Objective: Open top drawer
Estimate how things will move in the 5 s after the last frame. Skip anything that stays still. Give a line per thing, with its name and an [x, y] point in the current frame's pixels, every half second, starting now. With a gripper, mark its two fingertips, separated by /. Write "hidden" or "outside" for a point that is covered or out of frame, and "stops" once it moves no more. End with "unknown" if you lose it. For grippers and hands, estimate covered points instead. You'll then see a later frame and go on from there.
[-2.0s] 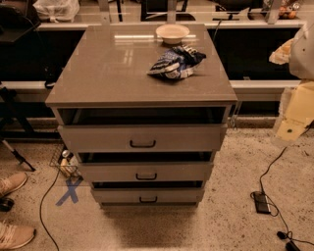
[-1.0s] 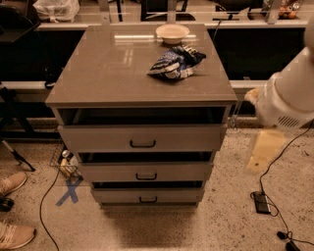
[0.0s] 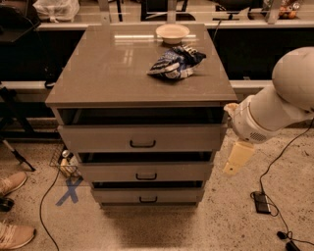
gray top drawer with black handle: [143, 128] [143, 128] [143, 128] [143, 128] [143, 128] [143, 129] [143, 129] [142, 134] [142, 138] stops
robot gripper with yellow fingers: [225, 108]/[228, 174] [216, 111]/[220, 174] [204, 116]/[208, 174] [197, 118]/[200, 171] [190, 117]/[193, 168] [187, 117]/[188, 162] [184, 123]/[184, 152] [183, 132]/[185, 151] [184, 137]/[186, 152] stops

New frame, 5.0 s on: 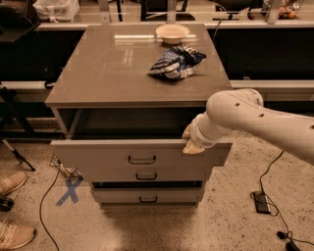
gray top drawer with black handle: [142, 137] [142, 137] [142, 137] [142, 137] [142, 138] [141, 139] [141, 140] [141, 146] [141, 148] stops
robot gripper with yellow fingers: [184, 137]/[186, 152] [184, 132]/[188, 164] [186, 120]/[190, 175] [186, 125]/[191, 178] [186, 132]/[190, 174] [186, 139]/[189, 168] [185, 147]/[187, 161] [186, 155]/[189, 170] [188, 159]/[190, 175] [189, 162]/[191, 178] [189, 164]/[191, 181]

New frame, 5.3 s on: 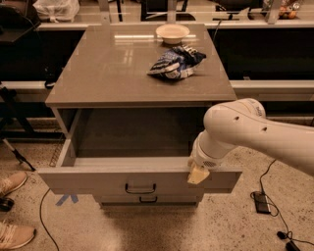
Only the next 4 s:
gray top drawer with black handle: [140, 151] [141, 150] [141, 150] [141, 150] [141, 150] [140, 155] [140, 159] stops
robot gripper with yellow fingers: [189, 165]/[192, 182] [190, 156]/[193, 189] [192, 148]/[194, 196] [193, 147]/[195, 200] [197, 162]/[197, 193] [198, 173]/[200, 194] [199, 181]/[202, 199] [201, 185]/[203, 204] [201, 185]/[203, 204]

